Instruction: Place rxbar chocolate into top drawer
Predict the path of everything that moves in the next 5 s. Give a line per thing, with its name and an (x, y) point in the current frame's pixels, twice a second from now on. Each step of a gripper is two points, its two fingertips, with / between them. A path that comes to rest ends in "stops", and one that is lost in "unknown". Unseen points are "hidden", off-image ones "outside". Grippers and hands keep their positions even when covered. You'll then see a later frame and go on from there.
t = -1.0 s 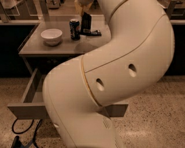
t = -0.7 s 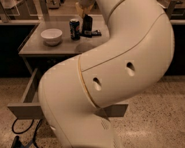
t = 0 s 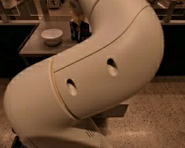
black rxbar chocolate packet: (84, 32) (101, 30) (118, 28) (123, 30) (114, 36) (100, 48) (95, 51) (90, 54) hidden hidden hidden
robot gripper: (79, 25)/(82, 24) (97, 22)/(100, 22) (115, 20)/(118, 19) (121, 21)/(124, 21) (113, 27)/(116, 27) (100, 40)/(103, 39) (95, 43)/(98, 42) (90, 46)/(93, 45) (87, 53)/(90, 52) (86, 60)/(89, 59) (86, 64)/(89, 63)

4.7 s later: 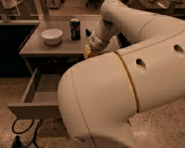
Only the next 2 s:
robot gripper: (86, 61)/(89, 60) (85, 66)/(88, 65) (85, 67)/(88, 67) (83, 67)/(89, 67) (79, 66)/(94, 66)

